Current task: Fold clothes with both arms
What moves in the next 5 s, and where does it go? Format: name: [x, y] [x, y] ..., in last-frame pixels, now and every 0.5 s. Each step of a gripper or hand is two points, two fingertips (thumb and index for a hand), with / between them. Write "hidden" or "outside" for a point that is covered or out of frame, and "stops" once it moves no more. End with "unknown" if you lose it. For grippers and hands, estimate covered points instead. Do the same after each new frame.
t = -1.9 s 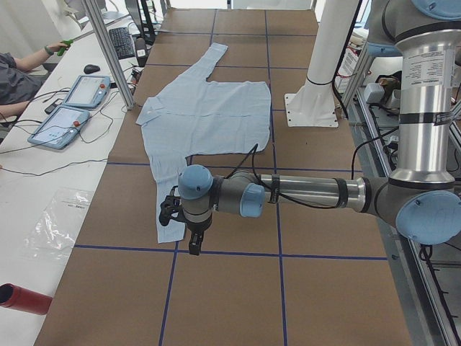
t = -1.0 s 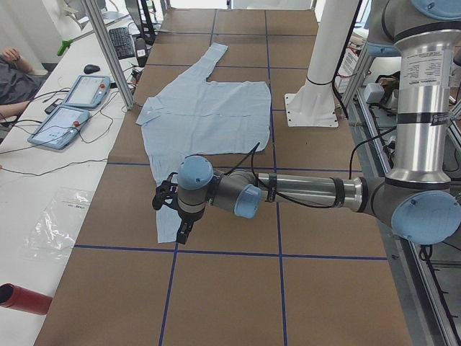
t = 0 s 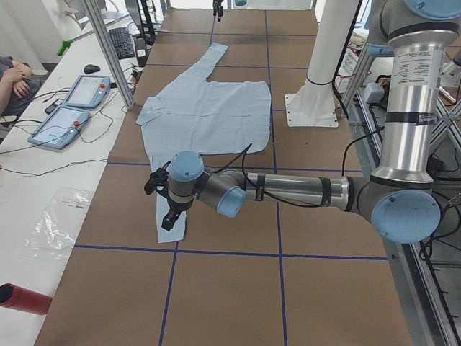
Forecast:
robot's left gripper: [170, 226]/[184, 205] [169, 227]/[184, 207] [169, 226]/[184, 206] [169, 226]/[183, 206] [167, 226]/[182, 206] [166, 225]/[181, 206] [165, 226]/[180, 206] [164, 226]/[178, 206] [162, 231]/[177, 211] [161, 239]/[175, 219] [161, 243]/[176, 222]
robot's right gripper: [220, 24]/[216, 18] [218, 38]/[212, 33] [220, 45]/[214, 39] [219, 46]/[216, 43] [216, 45]/[216, 45] [211, 44]/[211, 44] [207, 53]/[207, 53] [202, 70]/[202, 70] [189, 74]/[189, 74] [184, 95]/[184, 95] [189, 107]/[189, 107]

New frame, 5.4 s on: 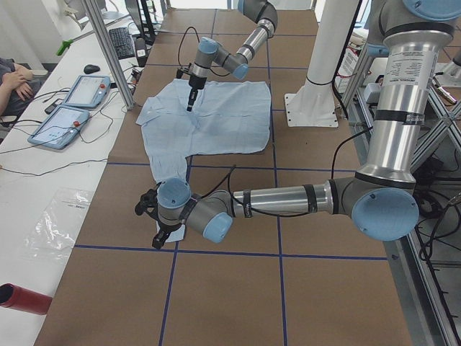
robot's left gripper: [161, 243]/[176, 222] [161, 243]/[176, 222] [161, 243]/[176, 222] [161, 243]/[175, 222] [161, 239]/[172, 217] [175, 234]/[178, 214] [176, 238]/[176, 220] [173, 244]/[173, 229] stops
robot's right gripper: [189, 110]/[189, 110] [185, 115]/[185, 115] [182, 118]/[183, 118] [179, 118]/[180, 112] [185, 110]/[188, 102] [193, 95]/[196, 86] [201, 82]/[204, 74] stops

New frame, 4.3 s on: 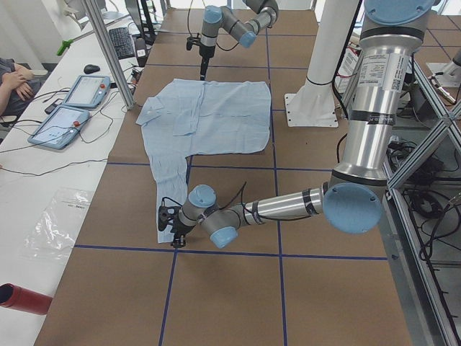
hand on the right: [23, 72]/[28, 79] [23, 72]/[28, 79] [23, 72]/[28, 79] [23, 72]/[28, 79] [23, 73]/[28, 79] [23, 73]/[28, 79] [23, 73]/[28, 79] [24, 74]/[29, 80] [25, 77]/[30, 82] [36, 66]/[40, 67] [52, 49]/[53, 44]

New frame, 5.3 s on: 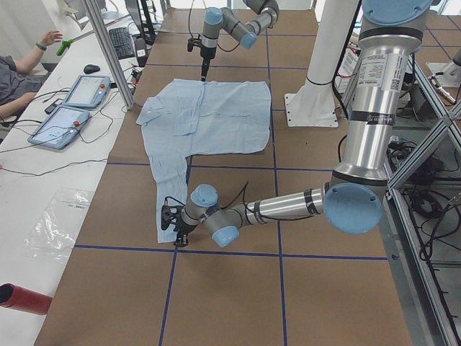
light blue shirt: [199, 132] [199, 132] [199, 132] [199, 132] [199, 131] [200, 128] [201, 125] [203, 122] stops
green-handled reacher tool: [88, 34] [80, 30] [72, 25] [49, 22] [24, 22] [17, 25] [14, 28] [10, 30] [5, 30] stops
hand on the right: [60, 40]/[60, 32] [55, 39]/[57, 32] [51, 37]/[55, 32] [38, 33]/[43, 29] [24, 30]/[29, 24] [20, 31]/[24, 26] [15, 32]/[19, 26] [10, 33]/[14, 27] [3, 35]/[7, 31] stops
robot's left gripper: [176, 244]/[176, 231] [176, 244]/[176, 232] [177, 243]/[177, 232] [177, 241]/[177, 235] [175, 233]/[175, 232] [168, 203]/[168, 202] [166, 148]/[166, 148] [182, 106]/[182, 106] [189, 90]/[189, 90] [193, 91]/[193, 91] [210, 91]/[207, 85]
robot's right gripper: [204, 81]/[206, 73] [204, 82]/[206, 73] [204, 82]/[206, 73] [204, 82]/[206, 73] [204, 82]/[206, 73] [206, 81]/[208, 72] [210, 75]/[211, 66] [211, 67]/[210, 58] [214, 61]/[212, 52] stops

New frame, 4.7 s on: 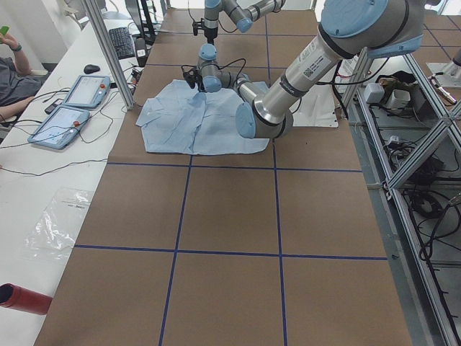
green-handled reacher tool: [4, 30] [2, 31] [2, 31] [4, 30] [5, 31] [5, 36] [6, 50] [7, 66] [6, 72] [4, 78] [4, 78]
hand on the right: [1, 36]/[5, 32] [0, 37]/[3, 33] [0, 37]/[2, 33] [1, 35]/[4, 31] [1, 37]/[4, 32] [1, 42]/[5, 38] [5, 54]/[9, 51] [10, 68]/[14, 66] [9, 70]/[14, 71] [9, 72]/[13, 75] [9, 72]/[14, 75]
robot's left gripper: [200, 92]/[199, 91] [212, 94]/[208, 84] [217, 104]/[212, 90] [223, 113]/[221, 98] [225, 125]/[225, 110] [226, 124]/[225, 109] [226, 120]/[226, 104] [226, 119]/[226, 103] [226, 119]/[225, 103] [225, 120]/[225, 104] [226, 124]/[225, 109]
robot's right gripper: [212, 59]/[211, 50] [211, 59]/[210, 50] [215, 61]/[214, 52] [234, 73]/[233, 64] [250, 80]/[249, 71] [261, 87]/[259, 77] [263, 87]/[261, 79] [263, 86]/[262, 80] [263, 86]/[263, 81] [263, 84]/[263, 83] [262, 81]/[262, 81]

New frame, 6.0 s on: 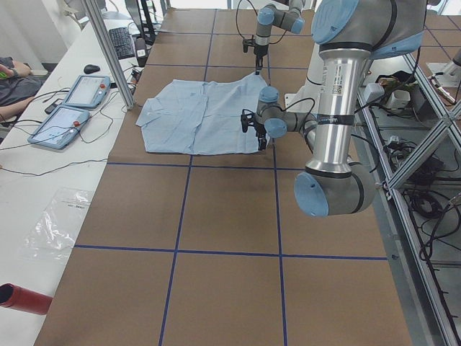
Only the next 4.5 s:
light blue shirt: [205, 118] [205, 118] [205, 118] [205, 118] [205, 118] [205, 117] [204, 117] [202, 117] [198, 117] [194, 117]
green-handled reacher tool: [2, 75] [2, 74] [3, 73] [3, 70] [3, 65] [3, 59] [7, 49] [13, 40] [33, 35] [53, 30]
hand on the right: [11, 71]/[15, 75] [11, 70]/[15, 75] [11, 70]/[16, 75] [10, 69]/[14, 72] [7, 66]/[11, 66] [4, 64]/[7, 60] [6, 53]/[10, 48] [9, 42]/[14, 37] [27, 42]/[32, 37] [44, 41]/[51, 37]
robot's left gripper: [258, 150]/[256, 136] [262, 154]/[260, 142] [262, 155]/[260, 146] [261, 155]/[260, 146] [260, 155]/[259, 148] [259, 154]/[259, 150] [257, 150]/[257, 150] [251, 147]/[251, 147] [245, 143]/[245, 143] [223, 134]/[223, 134]
robot's right gripper: [258, 76]/[258, 75] [257, 75]/[257, 74] [256, 74]/[256, 74] [255, 74]/[255, 74] [255, 74]/[255, 74] [255, 74]/[255, 74] [254, 73]/[254, 73] [247, 69]/[247, 69] [243, 66]/[243, 66] [234, 62]/[234, 62]

